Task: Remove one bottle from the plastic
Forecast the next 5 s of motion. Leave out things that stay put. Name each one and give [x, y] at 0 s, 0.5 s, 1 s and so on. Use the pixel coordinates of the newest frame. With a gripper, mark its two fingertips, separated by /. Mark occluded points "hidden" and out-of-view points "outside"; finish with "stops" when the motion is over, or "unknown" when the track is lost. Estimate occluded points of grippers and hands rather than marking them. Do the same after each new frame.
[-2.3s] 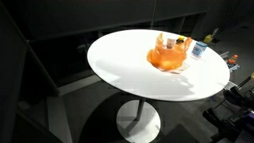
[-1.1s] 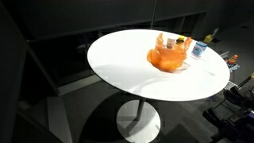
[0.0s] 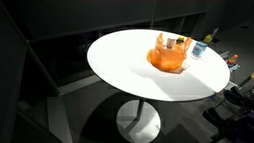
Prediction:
white bottle with label: [169, 50] [169, 50] [169, 50] [169, 50] [169, 50] [169, 50] [169, 50] [169, 50] [169, 48] [169, 46] [176, 31]
gripper: outside outside outside [208, 9]/[197, 11] [193, 19]/[185, 22] [183, 29]/[175, 31] [180, 36]/[172, 38] [177, 39]/[170, 41] [173, 42]/[170, 43] [174, 39]/[171, 39] [181, 22]/[178, 22]

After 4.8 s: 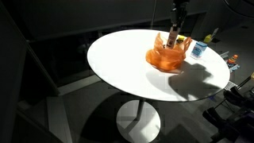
white bottle with label: [172, 39] [182, 19] [188, 16] [192, 20] [196, 25] [189, 34] [184, 39] [182, 41] stops
gripper: [178, 31]/[175, 31] [188, 9]/[185, 9] [202, 4]/[198, 3] [209, 10]/[205, 9] [203, 20]/[198, 19] [195, 28]/[191, 28] [189, 34]/[184, 33] [187, 34]/[182, 34] [187, 34]/[182, 34] [190, 32]/[179, 31] [194, 25]/[180, 25]

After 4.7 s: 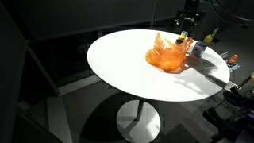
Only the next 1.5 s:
gripper: [191, 30]/[179, 29] [196, 19]/[182, 19] [201, 8]/[186, 11] outside/[197, 3]

